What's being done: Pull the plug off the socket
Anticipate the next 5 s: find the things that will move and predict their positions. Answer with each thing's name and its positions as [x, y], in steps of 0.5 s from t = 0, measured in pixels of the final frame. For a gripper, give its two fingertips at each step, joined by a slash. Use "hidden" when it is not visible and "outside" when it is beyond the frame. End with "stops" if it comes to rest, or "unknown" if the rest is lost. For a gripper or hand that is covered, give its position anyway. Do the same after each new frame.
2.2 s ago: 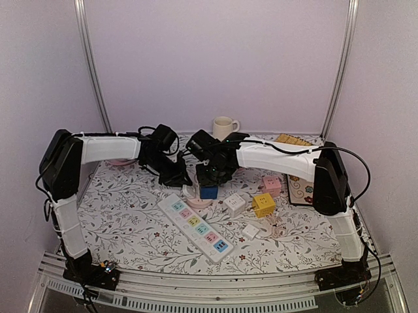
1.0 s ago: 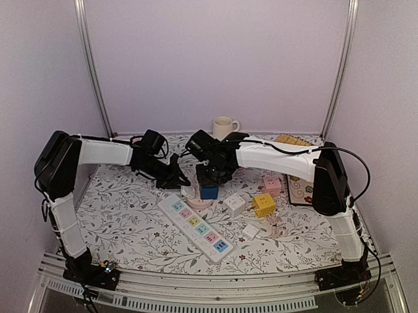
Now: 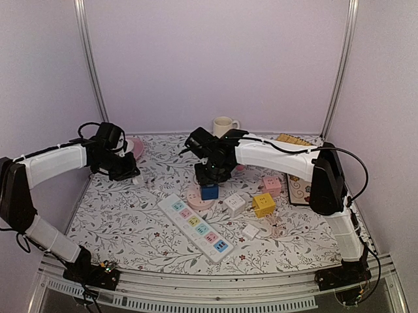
white plug adapter: [138, 179] [126, 190] [129, 194] [131, 195] stops
robot's left gripper: [136, 174]/[138, 173] [124, 187]/[127, 186] [126, 191]/[132, 190] [127, 190]/[136, 188] [130, 180]/[144, 175] [152, 172]/[167, 168] [176, 180]/[190, 175] [187, 185]/[200, 179] [190, 188]/[203, 182] stops
robot's right gripper: [202, 182]/[213, 180] [201, 180]/[213, 178] [201, 177]/[213, 175] [199, 175]/[214, 173] [199, 170]/[214, 168] [197, 168]/[213, 166] [201, 174]/[216, 172] [202, 179]/[215, 177] [204, 179]/[212, 178] stops

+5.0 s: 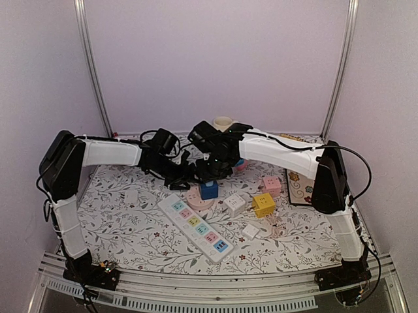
small pale blue plug: [210, 179] [210, 179] [210, 179] [210, 179] [219, 167] [240, 163] [237, 170] [240, 175] [242, 178] stops
robot's left gripper: [189, 189]/[202, 184] [188, 188]/[201, 183] [188, 188]/[201, 183] [188, 188]/[201, 183] [188, 187]/[201, 182] [186, 179]/[201, 176] [182, 162]/[198, 159] [177, 163]/[194, 160] [175, 166]/[191, 162] [165, 172]/[180, 168] [166, 183]/[181, 178]
robot's right gripper: [204, 179]/[211, 177] [205, 177]/[213, 176] [204, 178]/[211, 177] [204, 178]/[211, 176] [199, 158]/[206, 156] [239, 160]/[246, 161] [234, 169]/[240, 170] [238, 175]/[243, 177] [239, 175]/[252, 179] [233, 159]/[256, 163] [193, 173]/[220, 170]

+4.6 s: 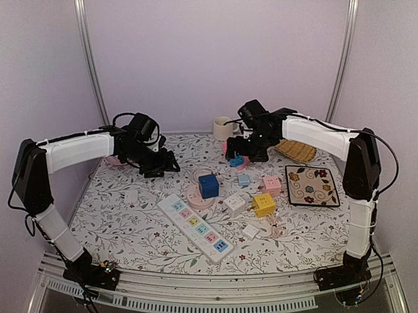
dark blue cube socket: [208, 186] [209, 186] [209, 186] [209, 185] [207, 177] [205, 171] [204, 173] [205, 154] [206, 162] [207, 185] [205, 191]
round pale pink socket: [201, 197] [201, 197] [200, 197] [200, 195] [198, 188] [194, 183] [191, 183] [180, 182] [171, 173] [165, 168] [164, 172]
robot's left gripper: [164, 175]/[179, 170] [167, 183]/[181, 178] [168, 185]/[182, 180] [169, 185]/[183, 179] [174, 190]/[187, 182] [181, 183]/[189, 175] [182, 179]/[186, 175] [172, 185]/[177, 182] [161, 171]/[165, 167] [156, 168]/[162, 163] [148, 174]/[161, 165]
robot's right gripper: [225, 159]/[249, 161] [195, 179]/[221, 175] [197, 184]/[219, 180] [201, 190]/[217, 186] [200, 174]/[216, 173] [195, 170]/[211, 171] [196, 171]/[212, 173] [197, 141]/[212, 146] [200, 163]/[215, 166] [202, 189]/[216, 190] [198, 193]/[213, 191]

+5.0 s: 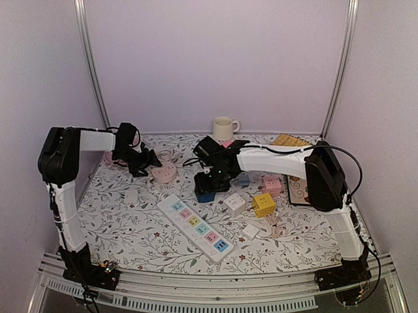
pink triangular socket: [242, 155] hidden hidden [242, 155] [242, 155] [242, 155] [241, 155] [239, 155] [232, 156] [223, 158] [220, 156]
bright blue plug adapter: hidden hidden hidden hidden [236, 159] [236, 159] [236, 159] [233, 160] [225, 162] [215, 164] [211, 162]
pink plug adapter: [229, 147] [229, 147] [229, 147] hidden [229, 147] [229, 147] [228, 147] [225, 148] [219, 150] [210, 152] [206, 149]
robot's left gripper: [147, 174]/[161, 165] [142, 161]/[156, 151] [140, 158]/[155, 148] [141, 159]/[155, 149] [153, 156]/[169, 145] [171, 154]/[187, 143] [175, 151]/[190, 139] [178, 154]/[193, 142] [185, 160]/[198, 147] [196, 168]/[206, 156] [203, 170]/[211, 159]
robot's right gripper: [198, 193]/[213, 191] [198, 192]/[214, 189] [197, 193]/[219, 189] [202, 184]/[226, 181] [234, 149]/[255, 150] [252, 138]/[267, 144] [246, 145]/[258, 153] [246, 148]/[251, 153] [241, 148]/[245, 151] [233, 151]/[236, 155] [230, 148]/[233, 152]

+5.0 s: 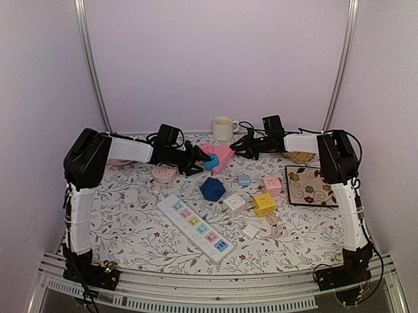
pink triangular socket: [220, 156] [221, 159] [222, 160] [221, 161] [219, 162] [217, 163] [216, 163] [218, 163] [222, 162] [218, 162] [216, 160]
bright blue plug adapter: [211, 162] [212, 164] [213, 166] [213, 168] [213, 169] [208, 171] [208, 171] [203, 171] [197, 171] [189, 178] [187, 181]
pink plug adapter: [206, 149] [208, 153] [208, 155] [207, 156] [206, 156] [203, 159] [203, 160] [205, 161] [208, 161] [204, 162] [201, 158]
robot's left gripper: [203, 170]/[211, 159] [207, 168]/[212, 159] [208, 168]/[211, 160] [207, 171]/[211, 165] [208, 170]/[210, 166] [209, 169]/[212, 164] [210, 168]/[211, 166] [206, 168]/[208, 166] [198, 166]/[200, 164] [190, 174]/[192, 172] [184, 178]/[192, 172]
robot's right gripper: [230, 148]/[233, 152] [230, 152]/[233, 156] [231, 153]/[234, 157] [229, 152]/[233, 156] [230, 152]/[233, 155] [224, 155]/[228, 158] [223, 153]/[228, 155] [223, 152]/[228, 153] [230, 150]/[235, 152] [227, 151]/[231, 153] [225, 147]/[229, 150]

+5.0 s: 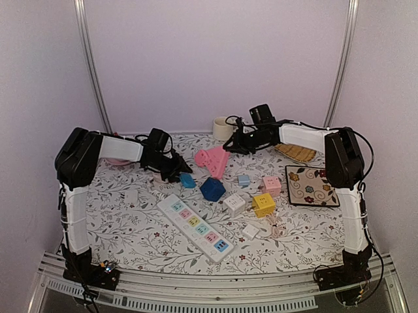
pink triangular socket: [216, 160] [216, 159] [214, 156] [210, 149] [207, 143] [211, 142] [213, 143] stops
pink plug adapter: [201, 158] [200, 156] [198, 152] [193, 146] [190, 140] [194, 135] [196, 136] stops
robot's left gripper: [184, 178]/[192, 172] [181, 175]/[193, 166] [179, 173]/[192, 164] [186, 151]/[195, 138] [189, 144]/[194, 135] [190, 137]/[191, 134] [193, 139]/[194, 137] [194, 139]/[195, 137] [194, 141]/[196, 139] [194, 143]/[195, 140] [196, 137]/[196, 135]
robot's right gripper: [225, 147]/[229, 150] [225, 146]/[229, 149] [225, 142]/[229, 145] [221, 135]/[225, 139] [219, 131]/[223, 135] [222, 128]/[226, 131] [223, 130]/[227, 132] [225, 128]/[229, 129] [226, 131]/[230, 133] [227, 132]/[231, 135] [229, 128]/[232, 131]

